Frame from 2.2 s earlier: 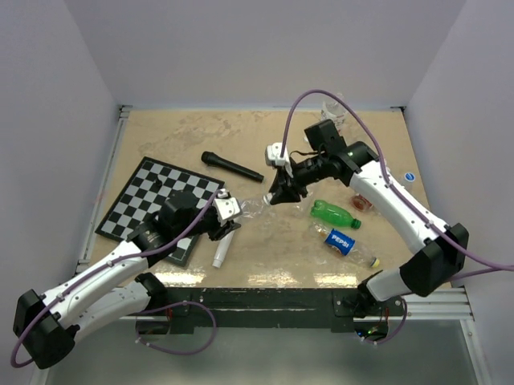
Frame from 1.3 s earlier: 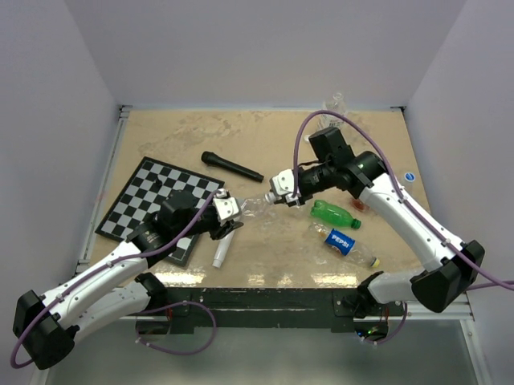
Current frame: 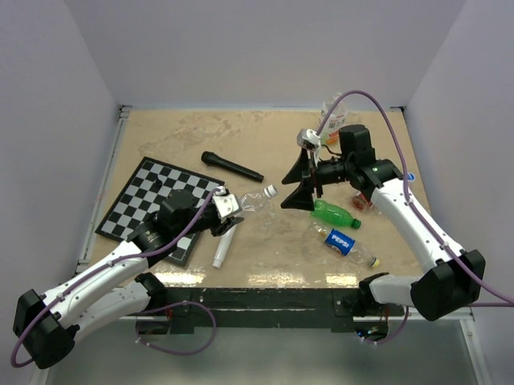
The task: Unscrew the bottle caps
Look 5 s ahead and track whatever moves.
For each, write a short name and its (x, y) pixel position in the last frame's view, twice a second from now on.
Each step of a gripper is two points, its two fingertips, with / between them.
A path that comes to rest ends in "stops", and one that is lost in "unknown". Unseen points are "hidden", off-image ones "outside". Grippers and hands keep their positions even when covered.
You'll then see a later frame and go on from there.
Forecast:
robot's right gripper: (281, 205)/(282, 182) (279, 202)/(281, 183) (276, 200)/(278, 183) (266, 205)/(267, 190) (269, 196)/(272, 184) (270, 193)/(272, 185) (272, 192)/(273, 187) (279, 199)/(276, 190) (281, 204)/(274, 185) (283, 205)/(282, 178) (279, 201)/(285, 183)

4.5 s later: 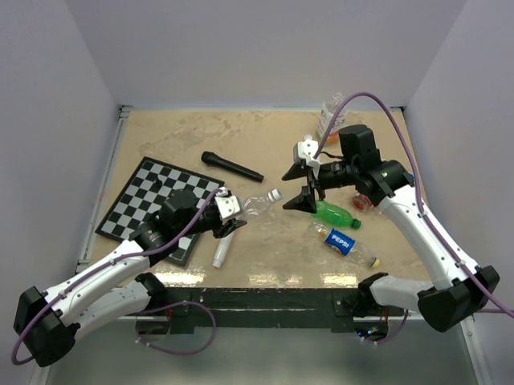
robot's right gripper: (283, 205)/(283, 179) (278, 201)/(285, 184) (274, 200)/(280, 189) (275, 193)/(276, 192) (278, 200)/(276, 193) (280, 206)/(274, 193) (281, 204)/(280, 185) (273, 195)/(281, 185) (274, 195)/(277, 190) (275, 198)/(275, 192) (278, 202)/(273, 193)

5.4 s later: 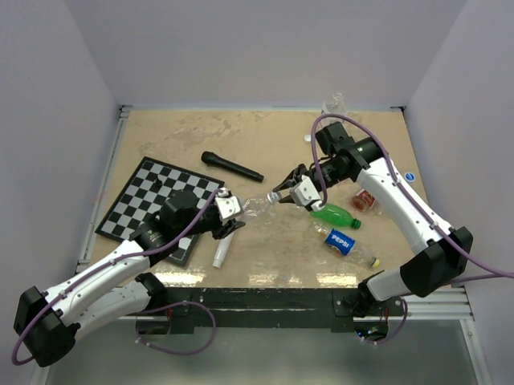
white bottle cap: (273, 197) (274, 198) (275, 195) (274, 194) (274, 195) (275, 197) (286, 190) (303, 175) (311, 164) (304, 161) (303, 159)
robot's right gripper: (279, 200)/(274, 192) (282, 212)/(272, 193) (282, 207)/(280, 181) (273, 200)/(279, 185) (275, 197)/(276, 192) (281, 203)/(277, 195) (289, 188)/(285, 180) (306, 153)/(309, 146) (306, 160)/(310, 155) (301, 158)/(306, 154) (300, 159)/(306, 153)

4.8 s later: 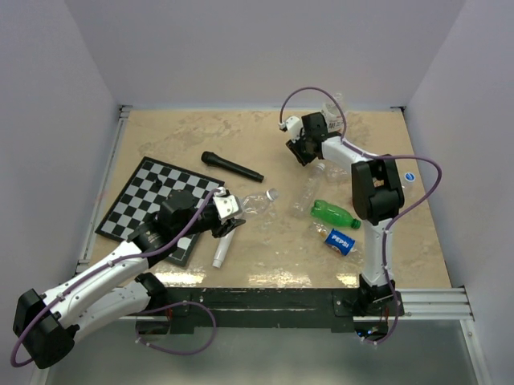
small clear plastic bottle: (252, 205) (252, 205) (252, 205) (254, 205) (256, 206) (255, 204) (274, 162) (291, 133) (298, 140) stops
robot's left gripper: (240, 208)/(245, 220) (240, 207)/(245, 219) (240, 208)/(245, 220) (243, 208)/(247, 221) (245, 207)/(249, 220) (243, 206)/(248, 220) (203, 172)/(228, 195) stops
robot's right gripper: (300, 160)/(306, 155) (297, 160)/(307, 150) (295, 192)/(289, 160) (274, 226)/(256, 197) (265, 224)/(250, 198) (256, 215)/(249, 202) (274, 165)/(276, 153) (286, 128)/(293, 120) (295, 137)/(302, 130) (292, 136)/(304, 126) (291, 135)/(306, 122)

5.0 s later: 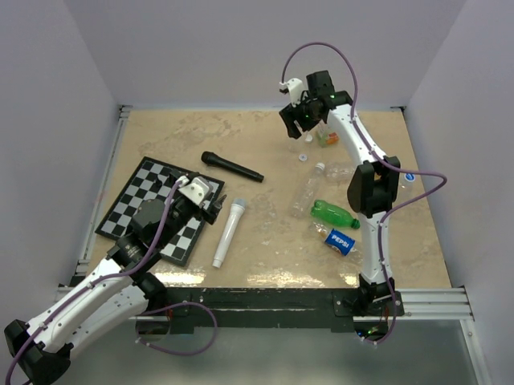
small clear plastic bottle: (297, 139) (303, 152) (283, 150) (271, 149) (269, 151) (269, 152) (264, 143) (267, 126) (282, 118) (282, 125) (283, 128)
slim clear bottle with white cap: (308, 190) (306, 194) (301, 200) stops
robot's right gripper: (291, 135)/(306, 122) (290, 132)/(306, 119) (293, 150)/(300, 128) (297, 157)/(287, 132) (274, 161)/(257, 142) (279, 158)/(263, 142) (269, 151)/(262, 138) (262, 133)/(266, 119) (273, 125)/(282, 118) (275, 121)/(285, 115) (276, 124)/(287, 118)

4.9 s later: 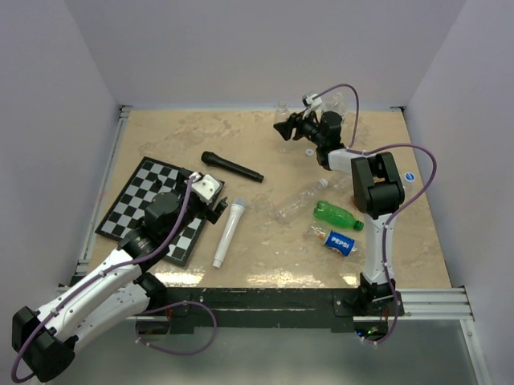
robot's left gripper: (201, 176)/(226, 196) (201, 176)/(226, 196) (201, 176)/(226, 196) (201, 176)/(226, 196) (200, 175)/(225, 196) (205, 178)/(229, 200) (211, 182)/(233, 205) (230, 191)/(247, 215) (272, 192)/(289, 208) (281, 196)/(297, 212) (285, 202)/(294, 211)
robot's right gripper: (275, 125)/(286, 119) (277, 124)/(289, 117) (277, 125)/(292, 117) (276, 128)/(294, 118) (282, 121)/(302, 110) (300, 132)/(321, 111) (328, 208)/(333, 182) (324, 219)/(326, 193) (326, 188)/(343, 167) (329, 183)/(348, 165) (332, 183)/(352, 166)

